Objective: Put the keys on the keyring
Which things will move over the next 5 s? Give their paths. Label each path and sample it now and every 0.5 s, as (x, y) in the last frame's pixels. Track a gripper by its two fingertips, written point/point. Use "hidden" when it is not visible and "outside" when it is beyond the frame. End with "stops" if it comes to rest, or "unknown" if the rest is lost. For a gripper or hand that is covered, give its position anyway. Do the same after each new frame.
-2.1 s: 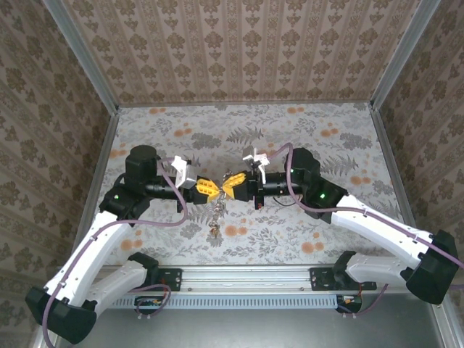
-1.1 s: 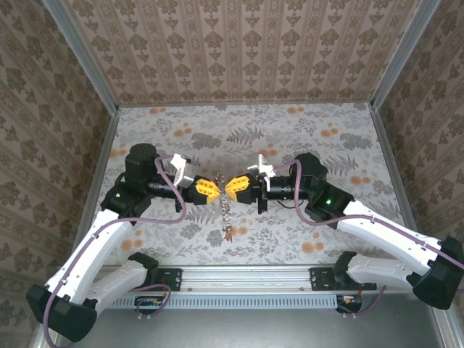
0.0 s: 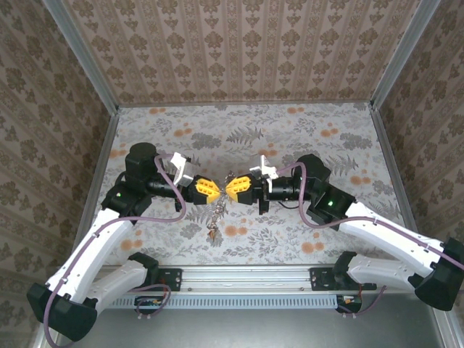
metal keyring holder with rings: (220, 200) (221, 200) (222, 200) (222, 200) (223, 200) (223, 200) (225, 196) (225, 194) stops
red-tagged key: (212, 235) (212, 235) (217, 236) (218, 236) (220, 237) (220, 237) (219, 232) (218, 229) (218, 228) (221, 228) (224, 228)
robot's left gripper: (220, 194)/(220, 194) (220, 193)/(220, 193) (220, 193)/(220, 193) (220, 194)/(220, 194) (221, 194)/(221, 194) (221, 194)/(221, 194) (223, 187)/(223, 187) stops
robot's right gripper: (227, 190)/(227, 190) (225, 191)/(225, 191) (225, 190)/(225, 189) (225, 189)/(225, 189) (225, 188)/(225, 188) (226, 186)/(226, 186) (229, 187)/(229, 187) (228, 183)/(228, 183) stops

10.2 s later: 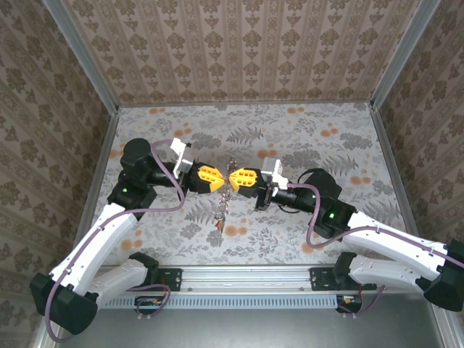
metal keyring holder with rings: (225, 189) (225, 189) (225, 189) (225, 189) (225, 189) (225, 189) (220, 187) (211, 183) (202, 178) (199, 178) (197, 179)
yellow-tagged key: (233, 184) (233, 185) (233, 185) (233, 186) (233, 186) (233, 186) (239, 194) (247, 207) (256, 221) stops
red-tagged key: (220, 225) (219, 225) (219, 225) (219, 225) (220, 225) (220, 225) (220, 218) (219, 206) (219, 195) (213, 199) (205, 207)
robot's left gripper: (224, 181)/(224, 181) (224, 181)/(224, 181) (224, 181)/(224, 181) (224, 181)/(224, 181) (224, 181)/(224, 181) (224, 181)/(224, 181) (214, 167)/(214, 167) (196, 167)/(196, 167) stops
robot's right gripper: (230, 177)/(231, 177) (230, 177)/(230, 177) (232, 179)/(232, 178) (230, 179)/(230, 179) (230, 180)/(230, 179) (230, 180)/(230, 180) (249, 183)/(249, 183) (261, 216)/(261, 216) (250, 214)/(251, 214) (251, 214)/(256, 211) (248, 208)/(254, 205)

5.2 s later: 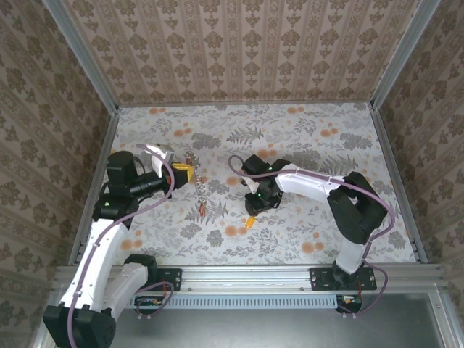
yellow-tagged key: (251, 220) (254, 219) (257, 218) (262, 215) stops
red-tagged key: (202, 210) (204, 209) (208, 208) (213, 206) (214, 206) (212, 207) stops
robot's right gripper: (252, 213)/(258, 210) (249, 217)/(254, 216) (257, 214)/(261, 213) (264, 206)/(270, 204) (263, 206)/(270, 203) (264, 208)/(270, 205) (264, 210)/(268, 208) (266, 211)/(267, 210) (268, 205)/(268, 205) (263, 208)/(263, 208) (267, 210)/(269, 209)

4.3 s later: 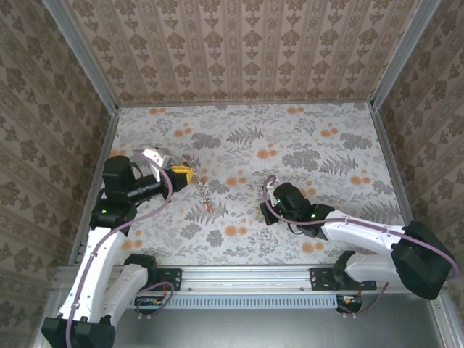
metal keyring holder with rings: (196, 179) (196, 179) (196, 179) (196, 179) (193, 181) (192, 181) (192, 181) (191, 181) (191, 181) (193, 181) (206, 183)
yellow-tagged key: (264, 211) (264, 212) (264, 213) (264, 213) (264, 213) (264, 213) (264, 213) (264, 213) (264, 213) (266, 208) (262, 192)
red-tagged key: (209, 207) (209, 207) (210, 207) (210, 207) (207, 207) (205, 207) (206, 207) (206, 207) (206, 206) (207, 206) (221, 212)
robot's right gripper: (262, 204)/(262, 204) (266, 207)/(267, 207) (265, 212)/(273, 211) (262, 187)/(272, 183) (263, 206)/(271, 202) (262, 210)/(269, 206) (264, 211)/(268, 208) (265, 210)/(268, 208) (266, 211)/(269, 209) (268, 207)/(268, 207) (261, 187)/(261, 187)

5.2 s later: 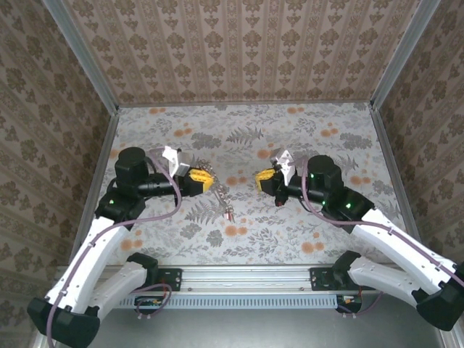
metal keyring holder with rings: (215, 185) (220, 186) (225, 187) (230, 188) stops
yellow-tagged key: (258, 183) (253, 182) (247, 182) (241, 181) (239, 183) stops
red-tagged key: (230, 216) (227, 218) (225, 220) (223, 222) (233, 222) (237, 223) (229, 223) (219, 223) (223, 223) (227, 223) (231, 223)
robot's left gripper: (212, 180)/(212, 180) (227, 182)/(227, 182) stops
robot's right gripper: (256, 178)/(256, 178) (245, 172)/(245, 172) (235, 178)/(235, 178) (239, 175)/(239, 175) (236, 179)/(236, 178) stops

